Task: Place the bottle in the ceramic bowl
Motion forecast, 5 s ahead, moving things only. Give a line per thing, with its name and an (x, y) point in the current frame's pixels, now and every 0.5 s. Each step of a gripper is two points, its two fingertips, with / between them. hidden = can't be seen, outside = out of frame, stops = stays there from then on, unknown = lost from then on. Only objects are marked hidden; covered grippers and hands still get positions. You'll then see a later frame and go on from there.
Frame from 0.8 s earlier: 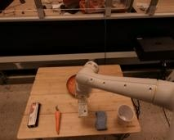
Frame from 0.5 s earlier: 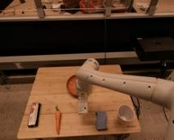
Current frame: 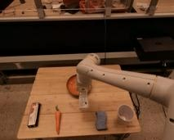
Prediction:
small white-labelled bottle: (83, 99) (83, 96) (83, 93) (83, 91) (82, 90) (82, 89) (81, 89) (81, 88) stops
robot's right gripper: (80, 89)/(79, 89) (80, 87)/(79, 87) (80, 84)/(79, 84) (80, 82)/(79, 82) (80, 80)/(79, 80) (80, 79)/(78, 79) (80, 78)/(79, 78) (80, 78)/(79, 78) (80, 77)/(79, 77) (82, 78)/(77, 77) (84, 78)/(76, 77)

